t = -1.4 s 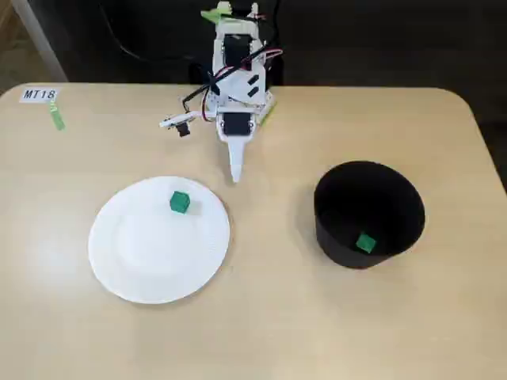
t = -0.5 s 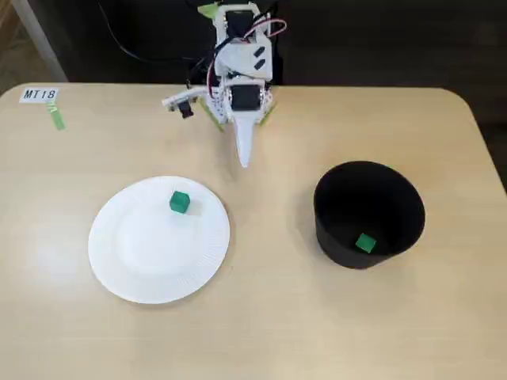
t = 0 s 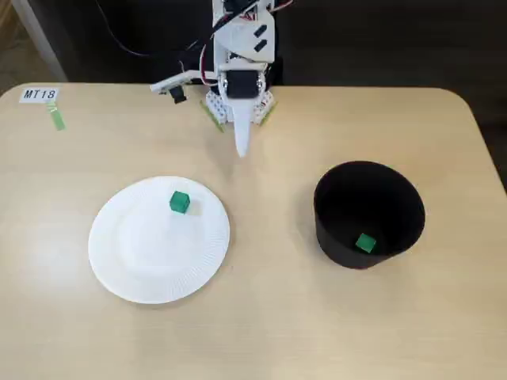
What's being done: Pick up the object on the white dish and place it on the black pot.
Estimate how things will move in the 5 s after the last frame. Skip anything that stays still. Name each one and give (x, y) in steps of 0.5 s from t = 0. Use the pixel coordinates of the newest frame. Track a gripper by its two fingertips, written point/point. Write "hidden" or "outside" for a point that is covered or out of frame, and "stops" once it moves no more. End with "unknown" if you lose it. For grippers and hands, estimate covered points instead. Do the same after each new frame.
green cube: (180, 202) (180, 202) (180, 202) (180, 202) (180, 202) (180, 202) (180, 202) (180, 202) (182, 199) (170, 200) (278, 171)
gripper: (241, 154)/(241, 154) (224, 152)/(224, 152) (199, 143)/(199, 143) (179, 138)/(179, 138) (178, 155)/(166, 175) (187, 164)/(174, 195) (187, 176)/(173, 206) (185, 185)/(172, 213) (182, 193)/(178, 202) (168, 197)/(162, 204) (243, 191)/(241, 192)

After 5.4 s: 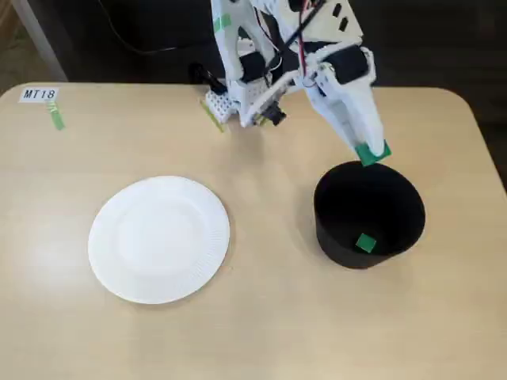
green cube: (372, 151) (387, 191) (375, 207) (375, 218) (374, 228) (374, 236) stops
green cube: (366, 243) (366, 243) (366, 243) (362, 240) (357, 238) stops
gripper: (367, 159)/(374, 156) (384, 192)/(394, 193) (371, 208)/(380, 211) (370, 211)/(380, 213) (369, 208)/(407, 215) (358, 170)/(358, 170) (226, 156)/(226, 156) (233, 170)/(233, 170) (240, 176)/(240, 176) (242, 178)/(242, 178) (240, 183)/(240, 183)

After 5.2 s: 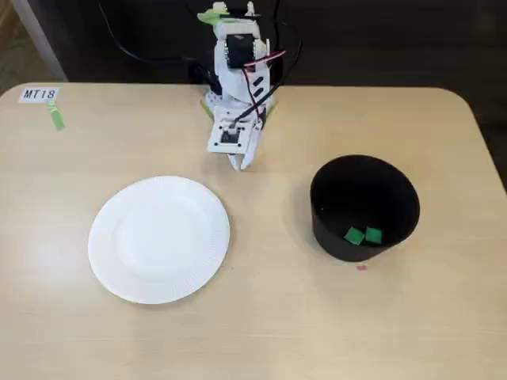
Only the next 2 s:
gripper: (237, 167)/(239, 168) (233, 165)/(237, 166) (263, 183)/(263, 183) (250, 185)/(250, 185) (250, 185)/(250, 185)

